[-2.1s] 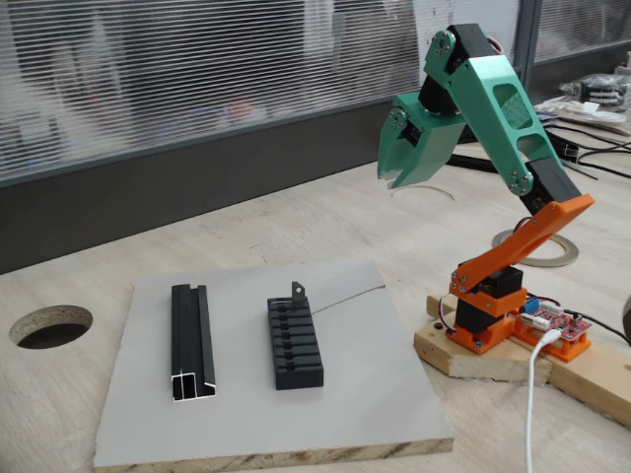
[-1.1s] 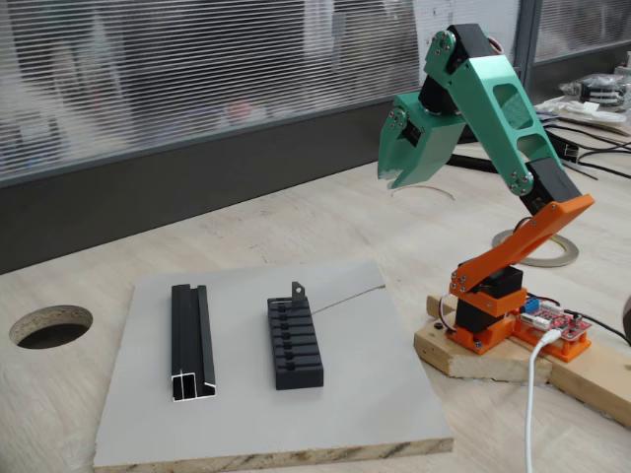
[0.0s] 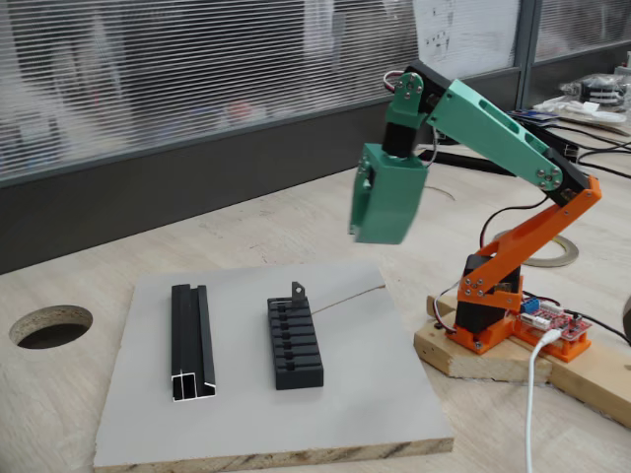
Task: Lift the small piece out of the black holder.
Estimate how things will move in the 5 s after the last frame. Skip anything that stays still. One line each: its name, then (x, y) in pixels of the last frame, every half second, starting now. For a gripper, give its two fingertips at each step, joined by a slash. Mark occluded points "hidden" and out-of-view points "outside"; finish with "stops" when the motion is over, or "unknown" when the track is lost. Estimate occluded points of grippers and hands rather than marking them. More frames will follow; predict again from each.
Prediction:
gripper: (397, 261)/(395, 255) (357, 283)/(357, 277) (363, 307)/(362, 301) (341, 303)/(342, 297) (343, 299)/(344, 293) (345, 298)/(345, 290) (345, 298)/(344, 289) (345, 300)/(345, 278) (341, 308)/(340, 285) (331, 309)/(332, 286) (336, 318)/(336, 295)

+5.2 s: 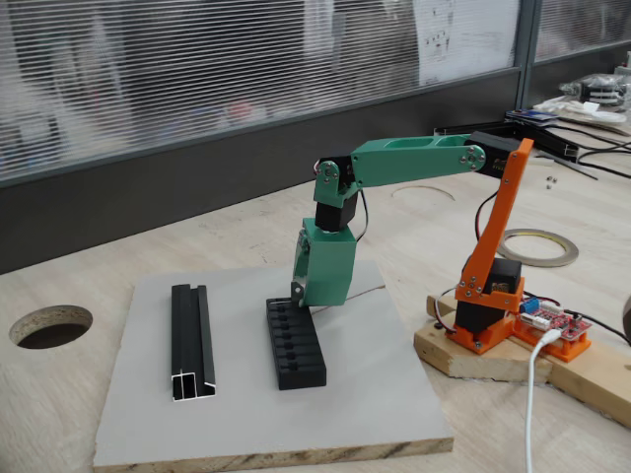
small metal bracket: (295, 295) (295, 295) (295, 295) (295, 295) (295, 295) (295, 295) (295, 295) (295, 295) (296, 298) (277, 255) (262, 222)
gripper: (336, 320)/(336, 297) (336, 320)/(336, 297) (334, 315)/(334, 293) (322, 305)/(323, 281) (325, 312)/(325, 289) (325, 311)/(325, 288) (325, 311)/(325, 288) (325, 314)/(326, 305) (325, 311)/(325, 310) (295, 271)/(295, 269) (292, 237)/(292, 236)

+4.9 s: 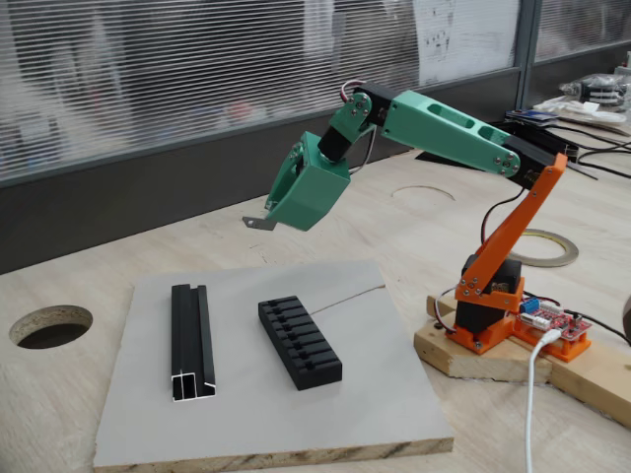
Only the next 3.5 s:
small metal bracket: (262, 222) (262, 222) (262, 222) (262, 217) (265, 196) stops
gripper: (292, 237)/(292, 236) (292, 237)/(292, 236) (292, 237)/(292, 236) (292, 234)/(292, 233) (293, 216)/(293, 214) stops

